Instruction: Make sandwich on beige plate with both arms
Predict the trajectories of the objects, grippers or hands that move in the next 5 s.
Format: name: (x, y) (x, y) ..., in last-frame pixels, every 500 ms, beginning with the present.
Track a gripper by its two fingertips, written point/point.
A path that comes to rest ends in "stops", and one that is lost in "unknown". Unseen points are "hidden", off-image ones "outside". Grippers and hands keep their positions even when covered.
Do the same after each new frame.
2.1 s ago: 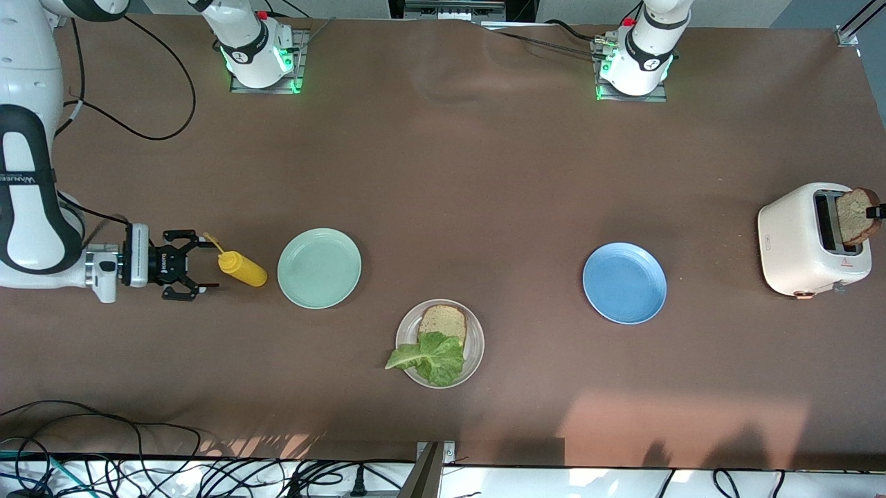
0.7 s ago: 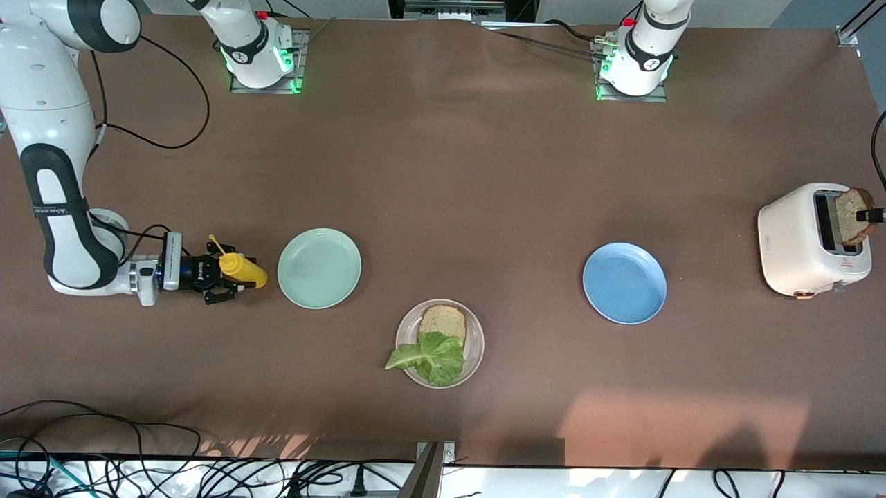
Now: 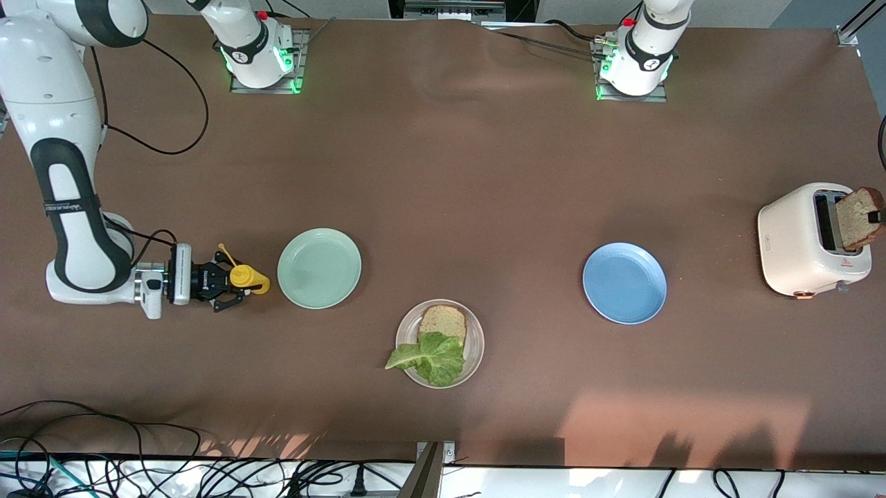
yellow mustard bottle: (246, 277) (270, 285) (319, 279) (337, 281) (329, 307) (327, 346) (327, 353) (331, 353) (324, 350) (299, 341) (248, 305)
toasted bread slice: (858, 219) (865, 221) (853, 203) (826, 210) (813, 214) (810, 214) (809, 215) (806, 215) (802, 217) (792, 221) (741, 235)
robot's left gripper: (871, 217)/(875, 217) outside (883, 188)/outside (846, 196)/(850, 197) (835, 202)/(839, 203) (833, 203)/(837, 203) (832, 203)/(836, 203) (827, 204)/(831, 205) (825, 206)/(829, 206) (817, 209)/(821, 209) (761, 225)/(765, 225)
robot's right gripper: (262, 286)/(262, 276) (275, 287)/(276, 280) (302, 277)/(305, 270) (310, 280)/(313, 273) (332, 318)/(334, 310) (316, 358)/(318, 351) (319, 362)/(320, 355) (325, 362)/(325, 355) (319, 363)/(320, 357) (278, 343)/(282, 335) (248, 306)/(250, 298)

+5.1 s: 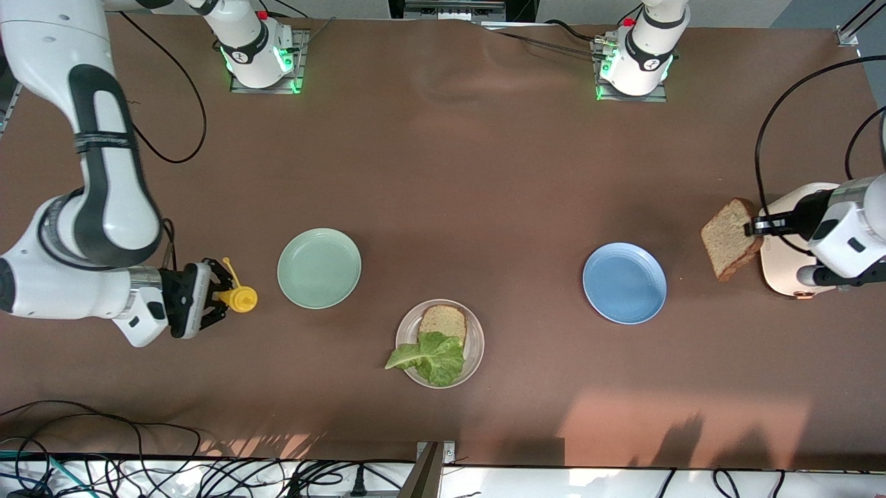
yellow mustard bottle: (238, 297) (223, 278) (229, 274) (236, 270) stops
toasted bread slice: (731, 238) (658, 264) (585, 296) (513, 328) (448, 357) (433, 360) (431, 357) (430, 356) (433, 356) (435, 356) (438, 349)
robot's left gripper: (748, 229)/(752, 228) (673, 255)/(676, 254) (574, 287)/(576, 285) (500, 316)/(501, 314) (458, 341)/(459, 339) (441, 347)/(442, 345) (438, 343)/(439, 341) (441, 343)/(443, 341) (444, 342)/(451, 332) (441, 337)/(458, 316) (448, 327)/(468, 306)
robot's right gripper: (242, 300)/(244, 292) (238, 281)/(237, 274) (250, 277)/(249, 270) (256, 277)/(255, 270) (255, 289)/(252, 264) (235, 296)/(232, 260) (204, 293)/(200, 257) (156, 299)/(158, 259) (121, 303)/(135, 260) (85, 277)/(121, 241) (96, 235)/(146, 220)

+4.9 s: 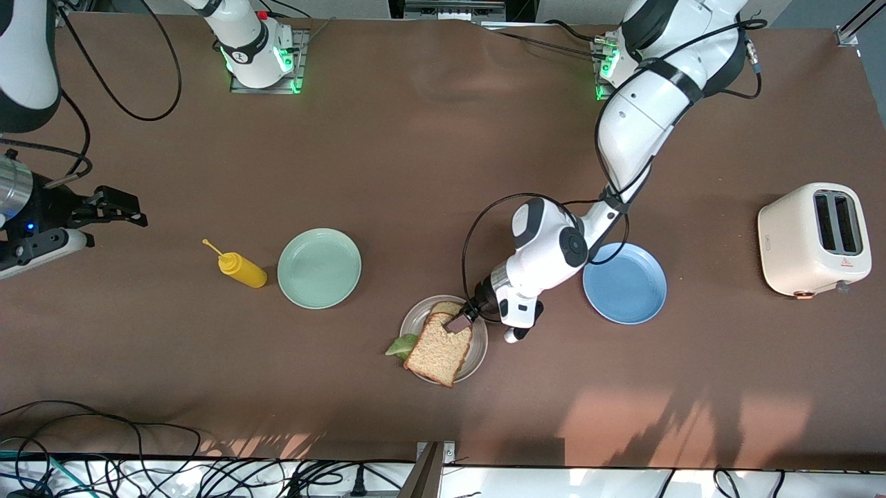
robot's left gripper: (444, 328)/(464, 307) (452, 331)/(473, 309) (484, 327)/(508, 302) (559, 312)/(591, 290) (651, 275)/(690, 262) (709, 247)/(761, 243) (722, 249)/(772, 244) stops
robot's right gripper: (93, 241)/(142, 222) (106, 225)/(158, 215) (95, 218)/(146, 210) (89, 206)/(139, 198) (74, 201)/(126, 194) (64, 194)/(118, 188) (81, 193)/(137, 189) (78, 193)/(134, 189) (80, 190)/(136, 186) (85, 182)/(139, 178) (84, 181)/(138, 177)

